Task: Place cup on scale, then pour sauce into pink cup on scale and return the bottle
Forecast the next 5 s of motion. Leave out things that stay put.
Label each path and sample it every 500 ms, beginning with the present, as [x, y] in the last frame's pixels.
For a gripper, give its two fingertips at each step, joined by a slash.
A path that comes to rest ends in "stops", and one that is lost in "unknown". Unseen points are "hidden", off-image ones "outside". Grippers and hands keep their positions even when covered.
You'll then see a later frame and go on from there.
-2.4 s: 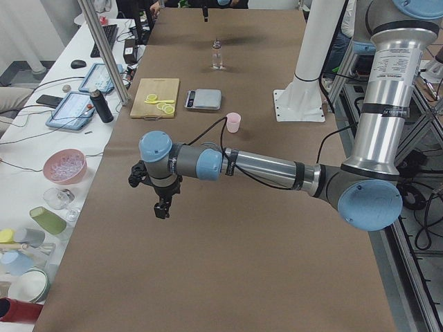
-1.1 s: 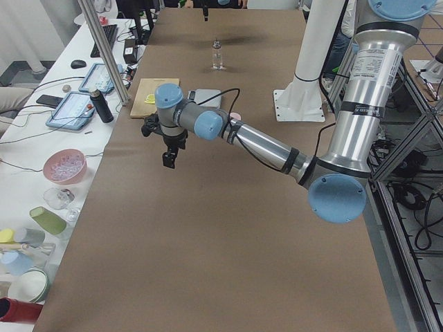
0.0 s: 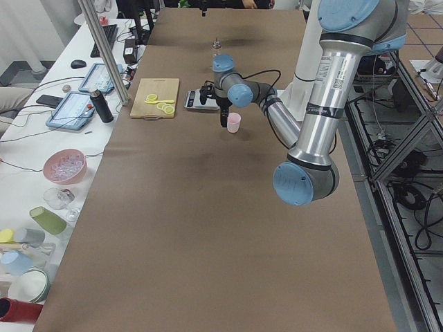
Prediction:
pink cup: [233, 122] [233, 122] [233, 122] [233, 122] [233, 122] [233, 122] [233, 122] [233, 122] [229, 114] [224, 104] [218, 97]
robot's left gripper: [224, 128]/[226, 114] [229, 126]/[230, 112] [231, 126]/[232, 113] [232, 127]/[233, 115] [231, 128]/[232, 119] [230, 130]/[231, 121] [232, 129]/[233, 122] [234, 128]/[235, 124] [233, 122]/[233, 122] [226, 108]/[226, 107] [217, 98]/[217, 98]

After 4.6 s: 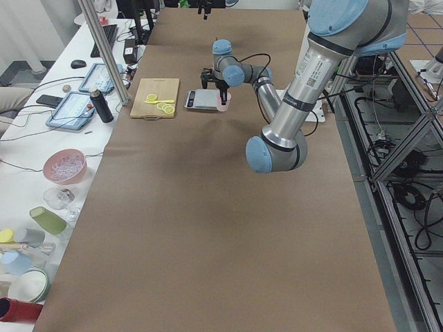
pink cup: [223, 102] [216, 96] [210, 90] [205, 85] stops
robot's left gripper: [223, 105]/[223, 104] [215, 95]/[215, 95] [211, 90]/[211, 90] [208, 90]/[208, 90] [209, 92]/[209, 92] [210, 93]/[210, 92] [211, 93]/[210, 92] [212, 93]/[209, 85] [210, 95]/[208, 83] [203, 99]/[203, 86] [202, 101]/[201, 88]
robot's right gripper: [206, 21]/[201, 15] [206, 21]/[201, 15] [206, 21]/[201, 15] [206, 21]/[201, 15] [206, 21]/[201, 15] [206, 21]/[201, 15] [206, 21]/[201, 15] [206, 21]/[201, 16] [210, 24]/[203, 19] [220, 22]/[210, 18] [222, 21]/[213, 16]

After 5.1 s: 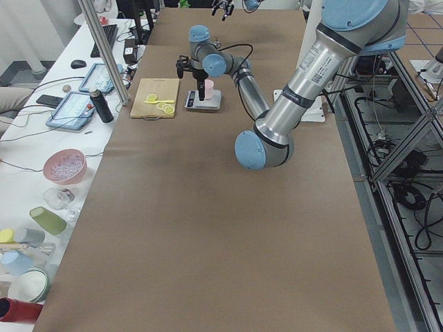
robot's right gripper: [223, 21]/[213, 17] [224, 28]/[215, 22] [224, 37]/[215, 32] [229, 45]/[219, 41] [232, 54]/[222, 49] [231, 54]/[221, 49] [227, 55]/[218, 49] [225, 58]/[216, 51] [225, 60]/[216, 54] [224, 61]/[215, 55] [222, 63]/[214, 56]

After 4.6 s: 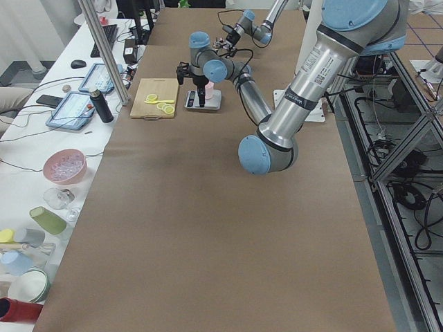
clear glass sauce bottle: [217, 56] [217, 56] [217, 56] [217, 56] [217, 56] [217, 56] [216, 55] [215, 53] [214, 51] [211, 48] [207, 47]
robot's left gripper: [202, 108]/[202, 95] [202, 108]/[202, 95] [202, 108]/[202, 95] [202, 108]/[202, 95] [202, 108]/[202, 95] [202, 108]/[202, 95] [202, 108]/[202, 95] [202, 108]/[201, 95] [202, 109]/[201, 96] [198, 112]/[199, 99] [192, 127]/[198, 113]
robot's right gripper: [224, 61]/[215, 55] [222, 63]/[213, 57] [221, 61]/[212, 55] [220, 62]/[212, 56] [219, 63]/[211, 57] [218, 65]/[210, 59] [217, 65]/[211, 60] [216, 63]/[210, 59] [213, 60]/[207, 55] [211, 58]/[205, 52] [207, 58]/[201, 51]

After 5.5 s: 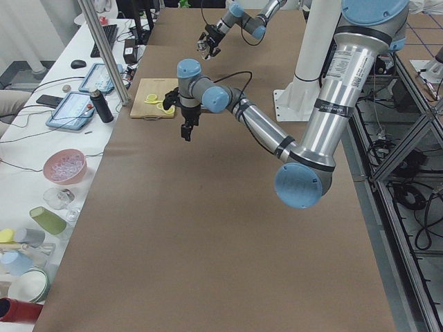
clear glass sauce bottle: [204, 48] [207, 52] [209, 55] [207, 58] [205, 60] [203, 61] [201, 62] [200, 63] [201, 62] [201, 62] [203, 57]
robot's left gripper: [187, 150]/[196, 136] [187, 175]/[198, 160] [190, 189]/[202, 173] [190, 195]/[202, 179] [191, 197]/[203, 180] [189, 206]/[200, 187] [188, 213]/[198, 193] [188, 214]/[197, 194] [187, 213]/[196, 193] [185, 212]/[195, 191] [180, 208]/[190, 188]

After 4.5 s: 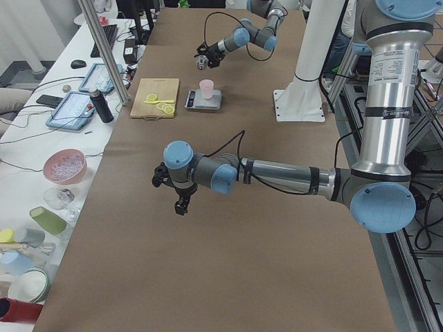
clear glass sauce bottle: [201, 62] [203, 57] [205, 53] [206, 49] [207, 48] [207, 47] [207, 47] [207, 48] [208, 50] [209, 52] [210, 54]
robot's left gripper: [185, 212]/[194, 191] [180, 208]/[190, 188] [176, 206]/[186, 185] [173, 201]/[183, 181] [170, 198]/[181, 178] stops
robot's right gripper: [202, 66]/[195, 58] [205, 66]/[199, 57] [207, 63]/[202, 55] [206, 58]/[202, 51] [206, 54]/[203, 48] [206, 56]/[202, 51] [205, 55]/[202, 50] [206, 57]/[203, 52] [207, 60]/[204, 55] stops

